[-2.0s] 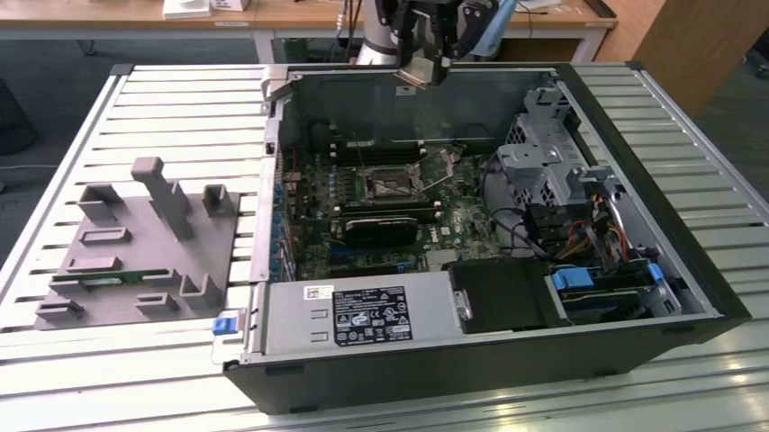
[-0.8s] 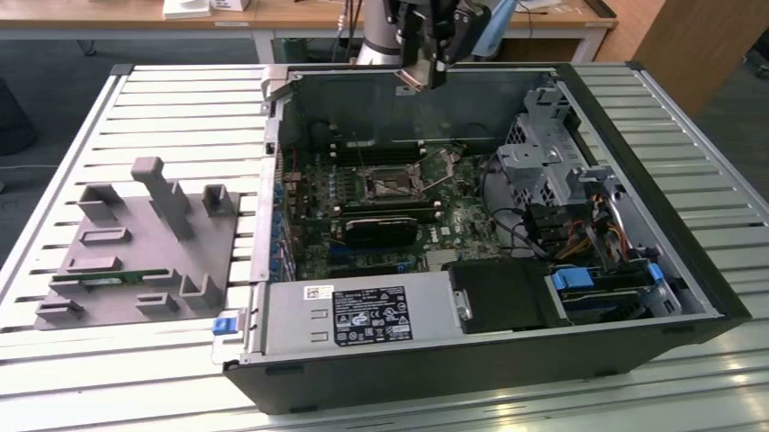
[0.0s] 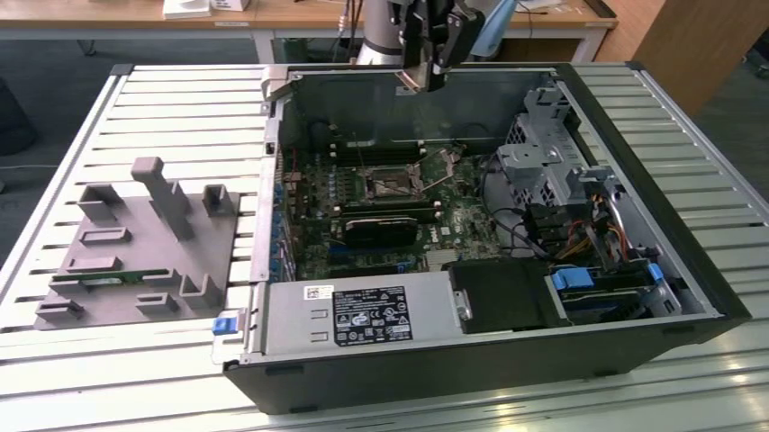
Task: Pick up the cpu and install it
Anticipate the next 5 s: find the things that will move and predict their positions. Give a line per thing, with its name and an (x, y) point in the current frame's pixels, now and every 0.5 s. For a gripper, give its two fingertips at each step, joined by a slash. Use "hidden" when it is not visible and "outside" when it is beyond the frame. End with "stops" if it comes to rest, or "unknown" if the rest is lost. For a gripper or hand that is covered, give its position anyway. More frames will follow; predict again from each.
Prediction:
silver CPU chip: (415, 78) (415, 79) (415, 80) (414, 81) (414, 82) (413, 84) (412, 87) (412, 90) (411, 94) (410, 97) (410, 101)
gripper: (431, 113)/(410, 93) (430, 114)/(410, 94) (429, 116)/(410, 95) (428, 117)/(411, 96) (428, 118)/(411, 97) (428, 120)/(411, 98) (427, 122)/(411, 101) (427, 125)/(411, 104) (427, 129)/(410, 108) (426, 133)/(410, 111) (426, 136)/(410, 114)

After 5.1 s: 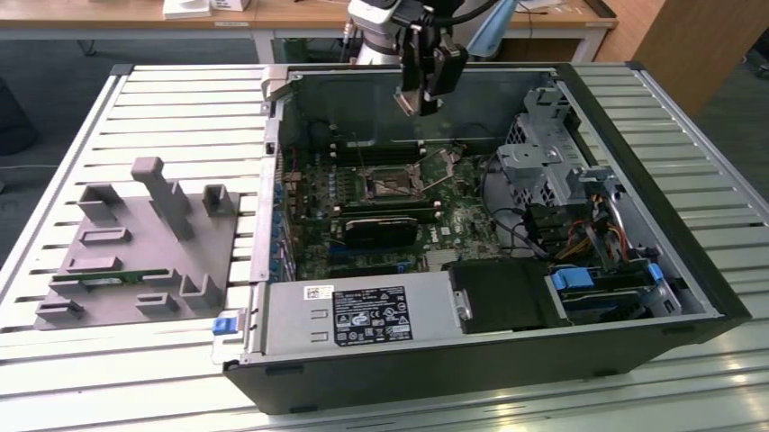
silver CPU chip: (410, 102) (410, 106) (410, 110) (410, 113) (410, 115) (409, 118) (408, 121) (406, 123) (404, 125) stops
gripper: (426, 136)/(410, 115) (426, 139)/(410, 117) (425, 144)/(410, 123) (425, 147)/(409, 125) (424, 149)/(409, 127) (424, 151)/(409, 130) (423, 155)/(411, 133) (419, 157)/(408, 135) (416, 158)/(405, 136) stops

